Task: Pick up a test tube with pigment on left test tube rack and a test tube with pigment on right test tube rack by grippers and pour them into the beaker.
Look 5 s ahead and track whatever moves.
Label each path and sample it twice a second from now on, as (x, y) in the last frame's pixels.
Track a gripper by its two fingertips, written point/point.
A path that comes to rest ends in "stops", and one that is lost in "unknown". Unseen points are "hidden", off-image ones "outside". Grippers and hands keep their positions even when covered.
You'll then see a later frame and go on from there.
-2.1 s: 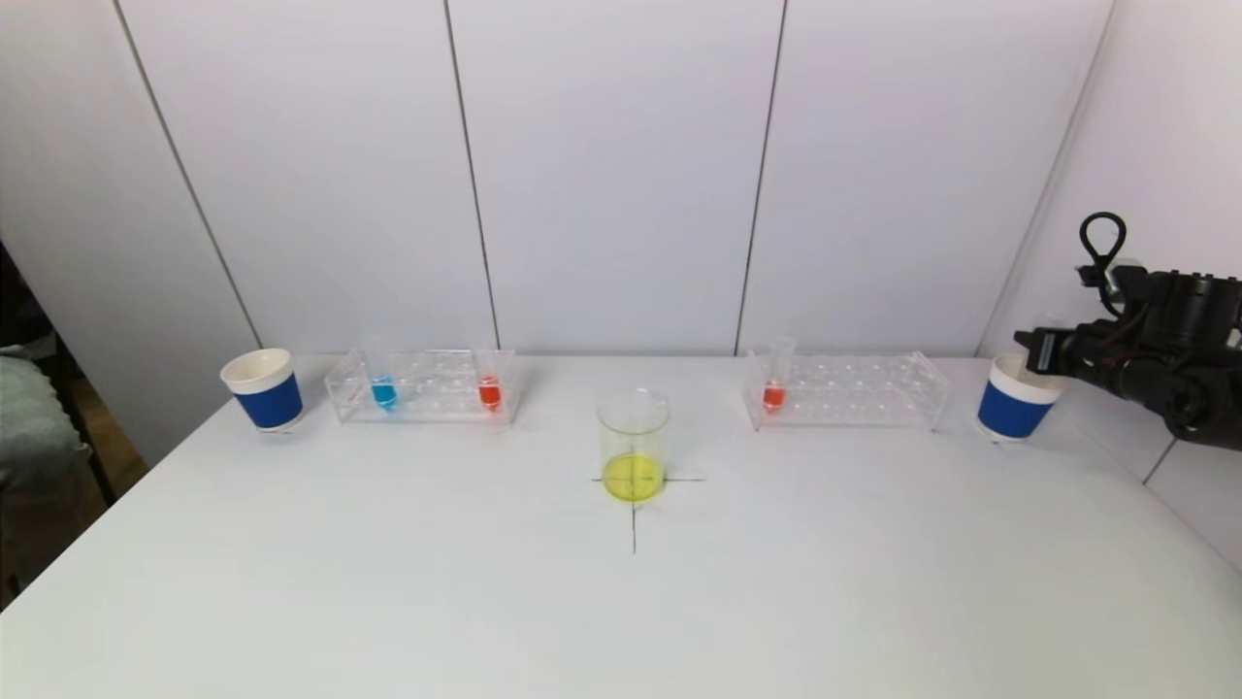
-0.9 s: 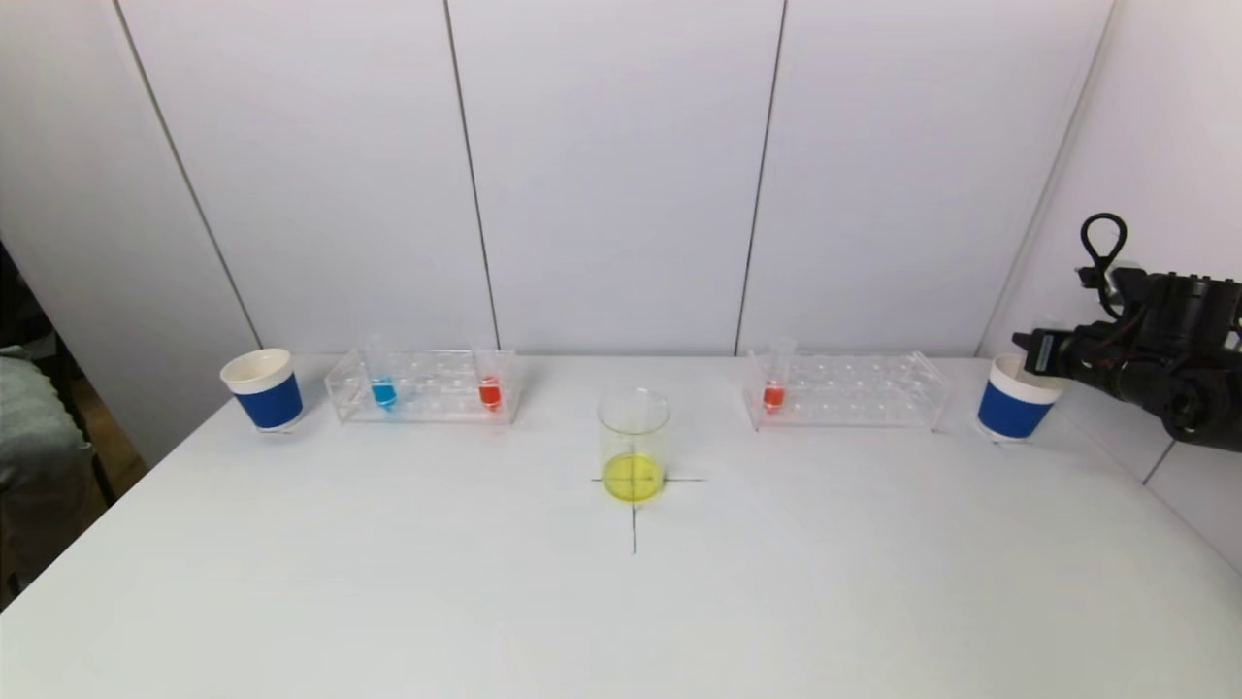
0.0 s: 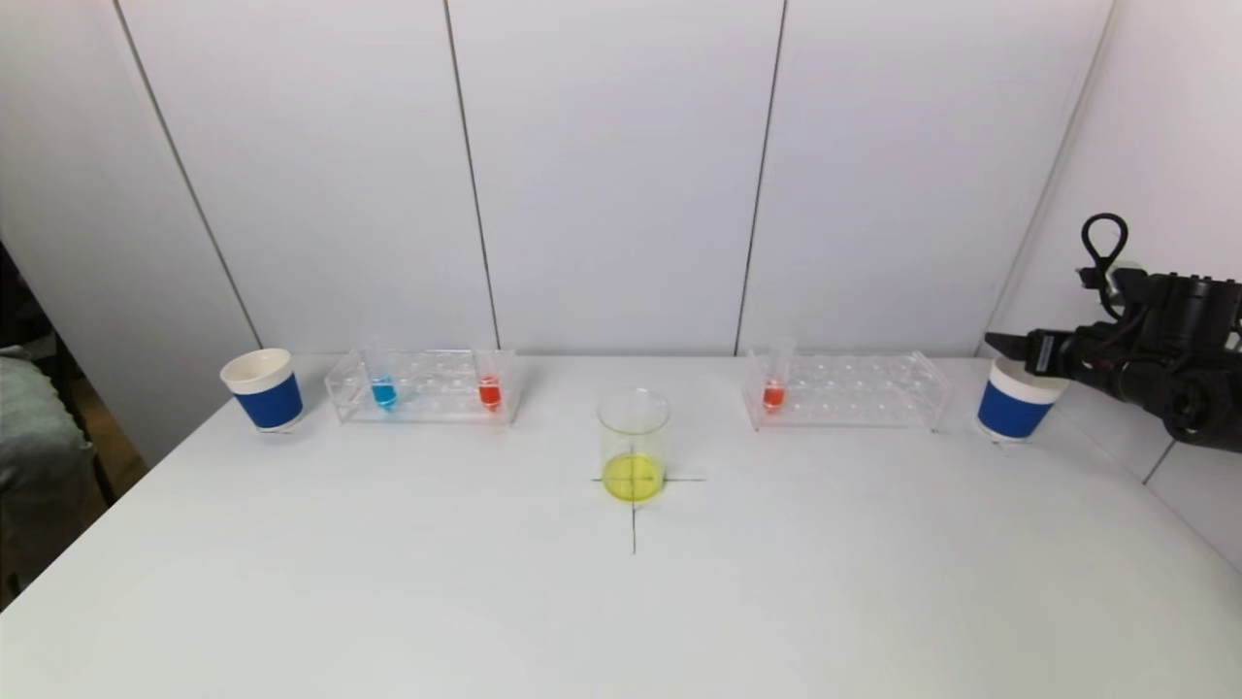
robot's right gripper: (996, 328)/(1074, 335) (994, 296)/(1075, 304) (982, 285)/(1071, 290) (1104, 300)/(1215, 302) outside outside outside outside outside stops

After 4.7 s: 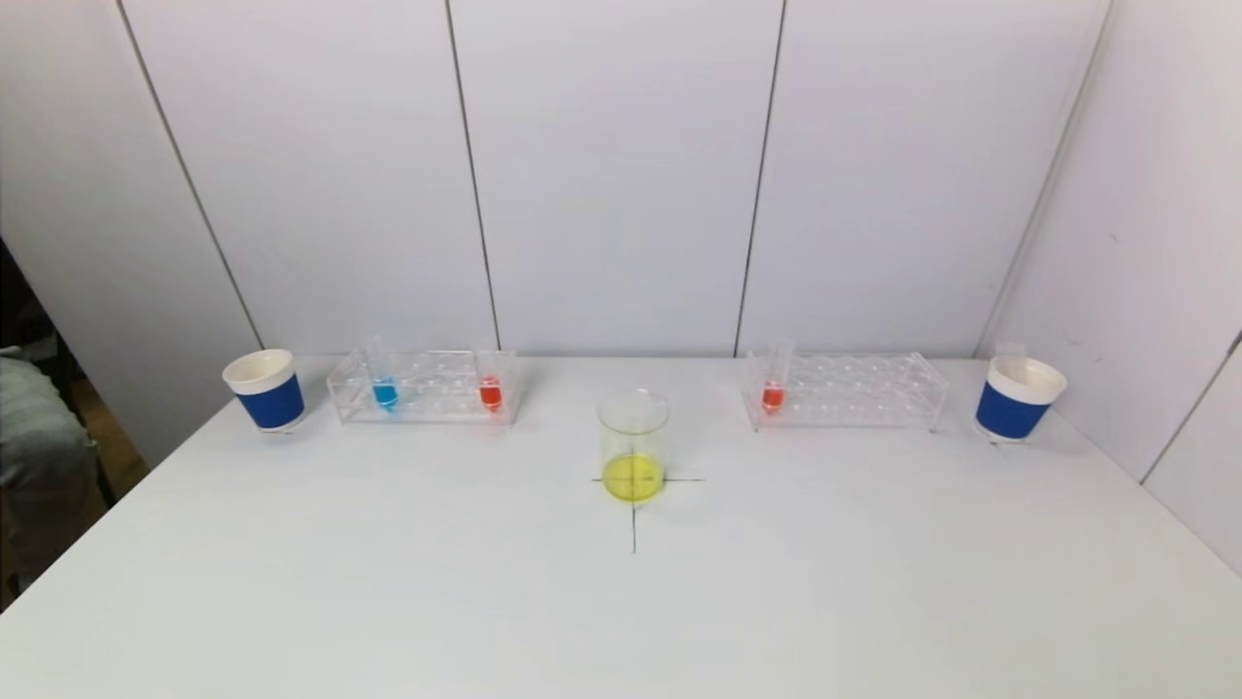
robot's left gripper: outside outside outside outside/(59, 399) (126, 322)/(250, 320) (245, 336)/(341, 333) (302, 356)/(383, 356) (318, 366)/(392, 367) (318, 362)/(390, 363) (322, 356)/(393, 357) (327, 347)/(397, 348)

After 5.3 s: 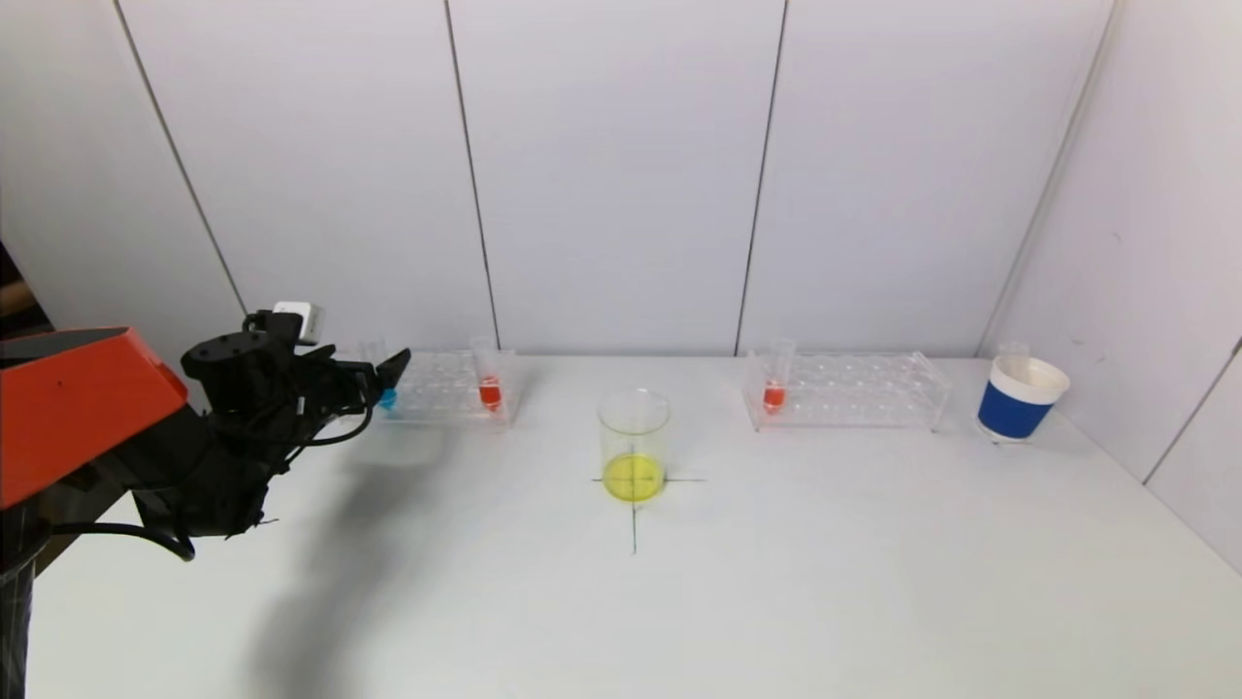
test tube for blue pigment: (380, 375) (380, 375) (380, 375) (380, 375) (380, 374) (378, 373) (378, 372) (376, 363) (371, 338) (379, 301) (401, 251)
robot's left gripper: (329, 343)/(398, 345) (332, 342)/(400, 344) (333, 342)/(401, 344) (333, 343)/(401, 344) (342, 343)/(393, 344) (360, 342)/(374, 343) (360, 342)/(374, 343) (357, 333)/(372, 334) (351, 308)/(366, 309) (345, 276)/(360, 276) (354, 215)/(370, 215)

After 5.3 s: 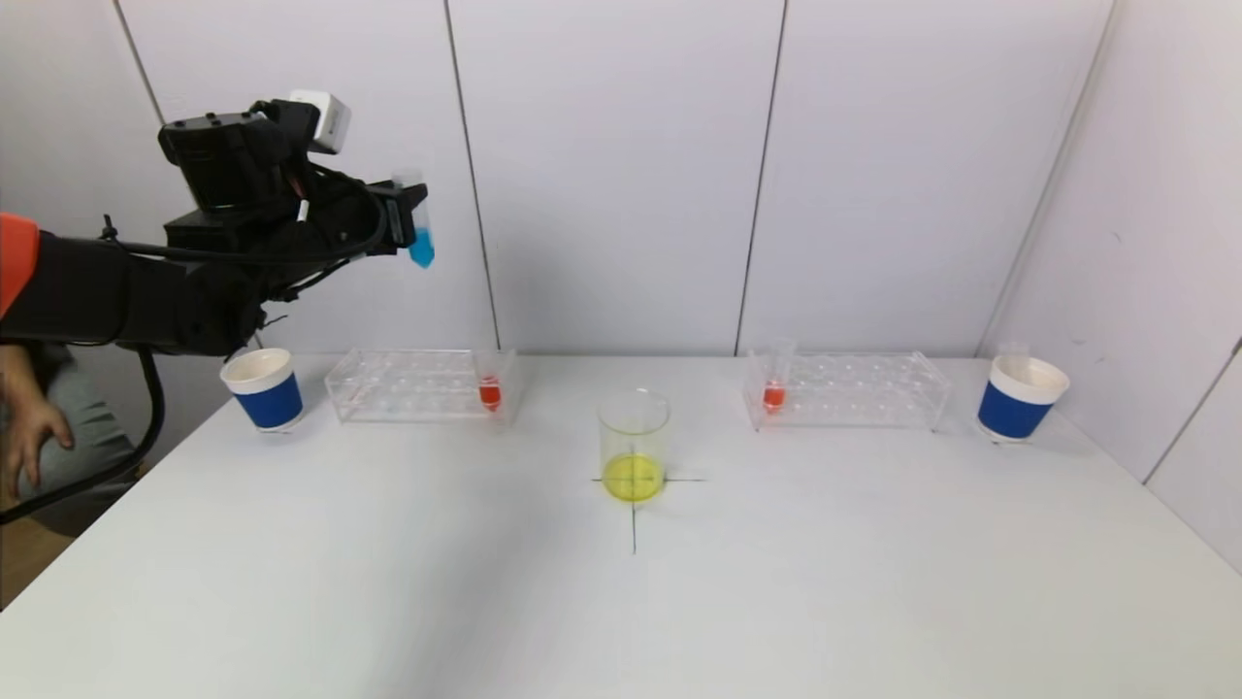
test tube for blue pigment: (415, 217) (488, 200) (525, 214) (554, 237) (579, 274) (601, 318) (613, 331) (621, 338) (619, 344) (613, 349) (609, 355)
robot's left gripper: (390, 177)/(407, 179) (471, 149)/(488, 154) (523, 156)/(540, 165) (558, 190)/(573, 201) (585, 236)/(596, 250) (604, 289)/(612, 307) (623, 311)/(628, 330) (632, 316)/(637, 335) (632, 326)/(636, 346) (622, 331)/(625, 350) (617, 341)/(620, 360)

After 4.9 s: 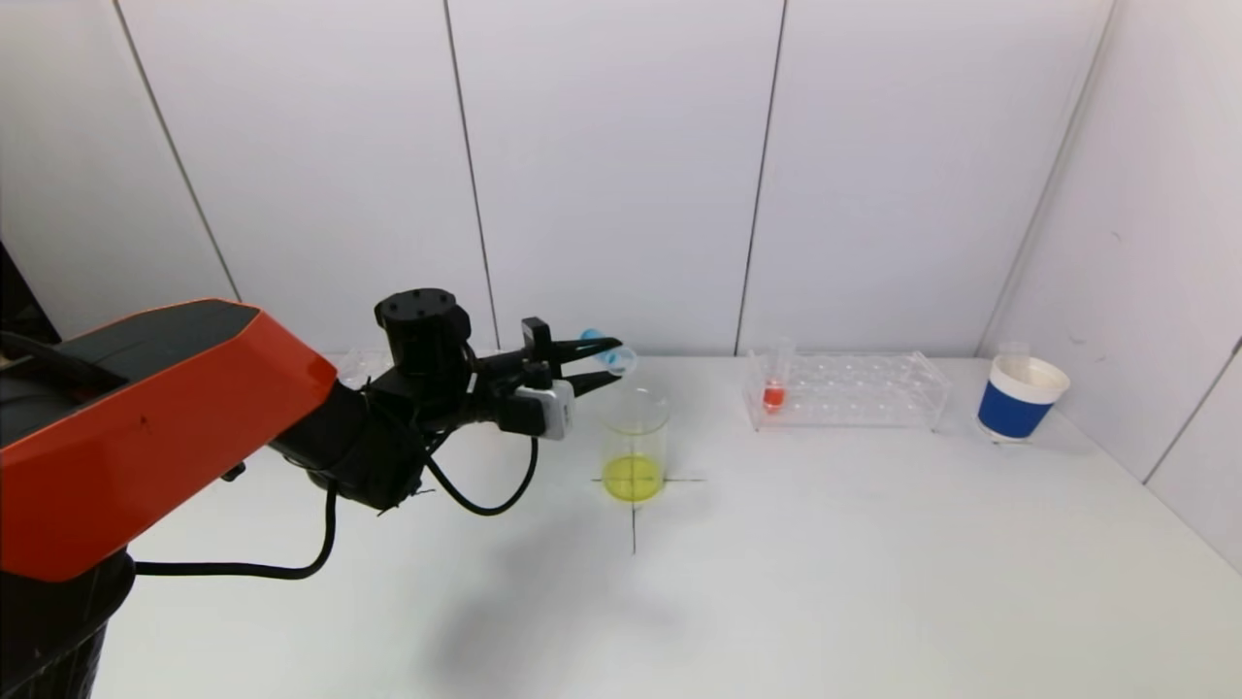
test tube for blue pigment: (609, 353) (609, 359) (609, 361) (605, 351) (605, 344) (605, 340) (605, 335) (605, 324) (608, 320) (609, 326) (606, 335)
robot's left gripper: (618, 338)/(620, 357) (618, 346)/(620, 365) (620, 350)/(620, 368) (615, 339)/(614, 356) (613, 331)/(611, 348) (613, 331)/(611, 347) (612, 327)/(609, 342) stops

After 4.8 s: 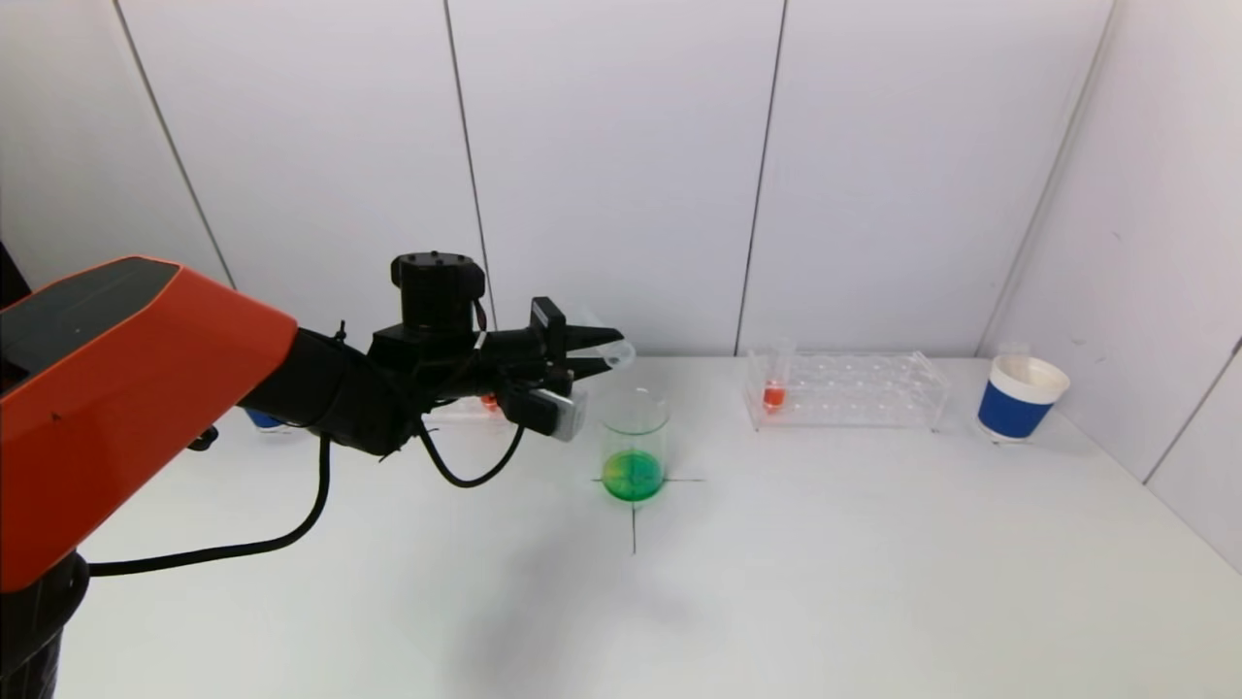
test tube for blue pigment: (607, 340) (604, 327) (578, 307) (540, 276) (505, 247) (449, 204) (386, 185) (312, 200) (239, 215) (216, 243) (227, 279)
robot's left gripper: (618, 329)/(615, 346) (612, 307)/(612, 325) (591, 283)/(594, 302) (559, 235)/(567, 252) (530, 214)/(543, 228) (455, 148)/(474, 156) (372, 127)/(393, 133) (286, 133)/(308, 136) (203, 162)/(227, 163) (188, 208)/(211, 207) (192, 239)/(213, 238)

